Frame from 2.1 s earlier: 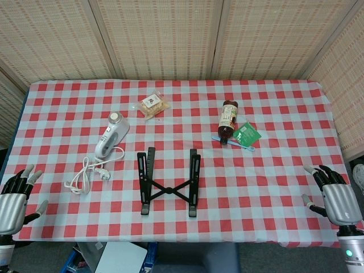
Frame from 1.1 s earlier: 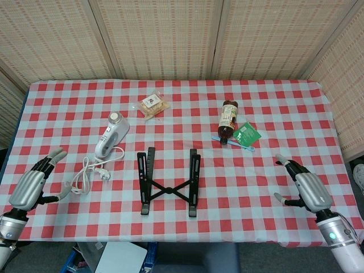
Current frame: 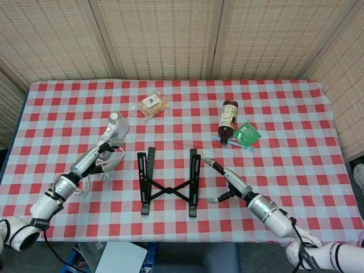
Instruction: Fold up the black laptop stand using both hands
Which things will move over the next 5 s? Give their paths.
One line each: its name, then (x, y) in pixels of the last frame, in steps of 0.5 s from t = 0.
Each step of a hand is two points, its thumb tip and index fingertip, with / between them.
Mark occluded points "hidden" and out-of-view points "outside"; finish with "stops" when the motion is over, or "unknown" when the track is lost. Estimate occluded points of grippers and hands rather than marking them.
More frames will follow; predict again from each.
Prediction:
black laptop stand: (169, 182) (162, 184) (156, 186) (156, 188) (156, 190) stops
left hand: (119, 160)/(125, 142) (124, 155)/(131, 143) (126, 168)/(136, 161) (122, 191)/(133, 187) (117, 213)/(130, 205) (118, 213)/(129, 205) (118, 213)/(129, 205) (116, 210)/(126, 193) (115, 214)/(127, 189) (125, 214)/(133, 198) (131, 212)/(135, 202)
right hand: (206, 200)/(203, 159) (187, 201)/(192, 162) (185, 207)/(184, 168) (191, 218)/(180, 173) (192, 229)/(177, 183) (188, 237)/(172, 193) (187, 242)/(173, 199) (188, 238)/(173, 193) (195, 217)/(182, 168) (197, 212)/(187, 165) (199, 211)/(188, 165)

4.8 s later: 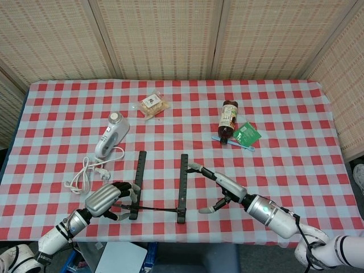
right hand: (198, 211)/(188, 165) (200, 211)/(189, 165) (199, 212)/(189, 165) (199, 217)/(187, 171) (198, 223)/(184, 178) (198, 223)/(184, 179) (197, 224)/(184, 185) (191, 217)/(185, 202) (185, 218)/(182, 206) (184, 215)/(183, 206) (183, 215)/(182, 208)

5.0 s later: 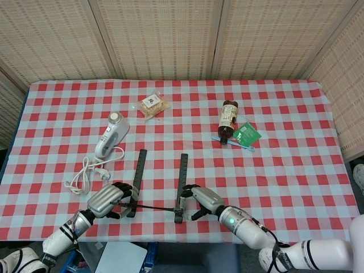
black laptop stand: (156, 191) (156, 191) (156, 191) (156, 188) (158, 185) (158, 183) stops
left hand: (131, 209)/(136, 200) (130, 209)/(142, 189) (125, 208)/(137, 180) (122, 206)/(134, 177) (119, 202)/(131, 172) (114, 196)/(124, 167) (106, 187)/(115, 158) (117, 183)/(133, 159) (129, 176)/(150, 156) (129, 177)/(151, 156) (125, 178)/(146, 155)
right hand: (183, 215)/(182, 208) (184, 216)/(179, 201) (177, 215)/(168, 173) (180, 194)/(178, 153) (186, 178)/(189, 137) (187, 173)/(190, 132) (193, 170)/(195, 127) (196, 184)/(180, 147) (198, 187)/(169, 162) (191, 192)/(160, 176) (188, 194)/(159, 180)

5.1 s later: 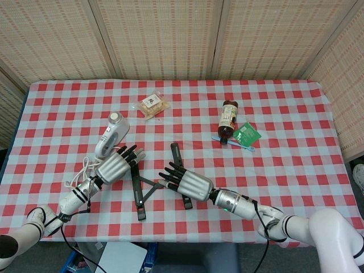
black laptop stand: (160, 181) (160, 181) (160, 181) (157, 181) (155, 183) (154, 186) (153, 189) stops
left hand: (125, 178)/(145, 155) (126, 177)/(146, 156) (129, 178)/(146, 156) (129, 179)/(147, 156) (131, 182)/(150, 158) (132, 182)/(151, 157) (129, 180)/(145, 154) (118, 175)/(132, 149) (109, 172)/(120, 143) (105, 172)/(113, 141) (103, 172)/(112, 143)
right hand: (188, 194)/(159, 181) (187, 195)/(158, 181) (188, 194)/(158, 176) (185, 195)/(153, 178) (181, 198)/(149, 180) (176, 201)/(145, 184) (171, 204)/(140, 189) (169, 205)/(139, 196) (170, 204)/(139, 201) (168, 202)/(136, 202) (163, 201)/(140, 203)

